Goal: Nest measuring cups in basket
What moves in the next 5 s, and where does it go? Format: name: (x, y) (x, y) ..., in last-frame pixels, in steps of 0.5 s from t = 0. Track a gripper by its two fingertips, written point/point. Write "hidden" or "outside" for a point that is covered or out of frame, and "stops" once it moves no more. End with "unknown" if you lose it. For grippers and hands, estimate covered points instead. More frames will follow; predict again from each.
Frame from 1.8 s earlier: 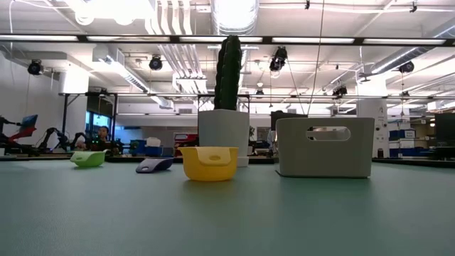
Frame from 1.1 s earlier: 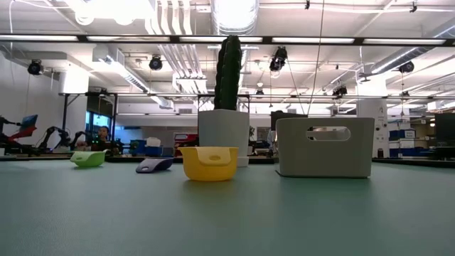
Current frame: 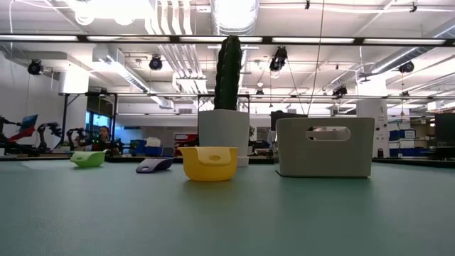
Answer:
yellow measuring cup: (209, 164) (209, 164) (209, 164) (209, 164) (209, 164) (209, 164) (209, 164) (209, 164) (205, 149) (191, 76) hidden
robot's left gripper: outside (152, 11)/(152, 11) (141, 30)/(141, 30) (170, 50)/(170, 50) (214, 83)/(214, 83) (229, 118)/(230, 118) (228, 135)/(245, 131) (225, 157)/(241, 158) (233, 156)/(234, 156) (226, 82)/(226, 82) (155, 26)/(156, 26)

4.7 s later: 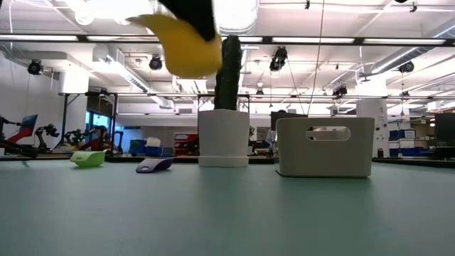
robot's left gripper: (206, 37)/(206, 37) (79, 19)/(79, 19) outside outside outside outside (39, 54)/(39, 53) (96, 73)/(97, 74) (102, 112)/(104, 112) (108, 134)/(112, 135) (98, 144)/(105, 147)

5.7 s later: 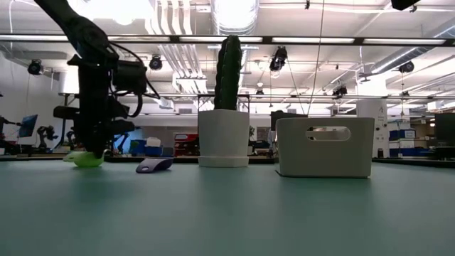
green measuring cup: (85, 159) (88, 158) (118, 117) (111, 51) (49, 17) hidden hidden hidden hidden hidden hidden
robot's left gripper: (92, 158)/(96, 159) (100, 156)/(101, 156) (131, 117)/(131, 117) (137, 50)/(137, 50) outside outside outside outside outside outside outside

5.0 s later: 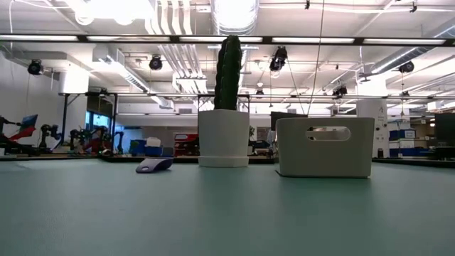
robot's left gripper: outside outside outside (189, 37)/(188, 37) (199, 7)/(199, 8) (176, 26)/(176, 27) (168, 5)/(169, 5) (171, 6)/(172, 5) (172, 5)/(173, 5) outside (201, 8)/(202, 3)
robot's right gripper: outside outside outside outside outside outside outside outside outside outside (388, 76)/(388, 76)

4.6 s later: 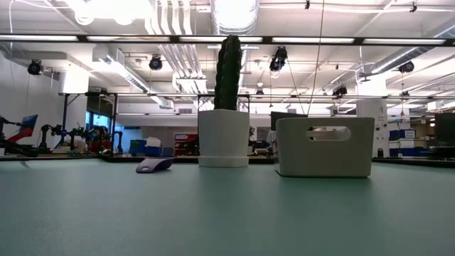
blue measuring cup: hidden (335, 72) (275, 57) (247, 46) (242, 41) hidden hidden hidden hidden hidden hidden
robot's left gripper: outside (199, 8)/outside (194, 38)/(201, 6) (218, 57)/(228, 26) (225, 41)/(226, 40) (214, 25)/(214, 25) outside outside outside outside outside
robot's right gripper: outside (343, 71)/(343, 71) (274, 52)/(274, 52) (259, 42)/(259, 41) (257, 41)/(257, 41) (262, 29)/(259, 15) outside outside outside outside outside

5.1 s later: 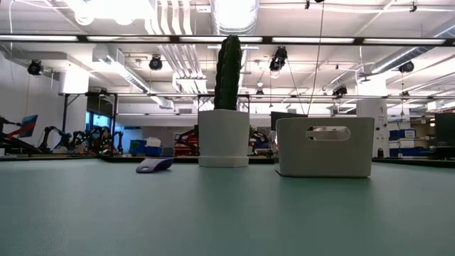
robot's left gripper: outside outside outside outside outside outside outside outside (160, 89)/(160, 89) (159, 138)/(159, 138) (154, 159)/(156, 159)

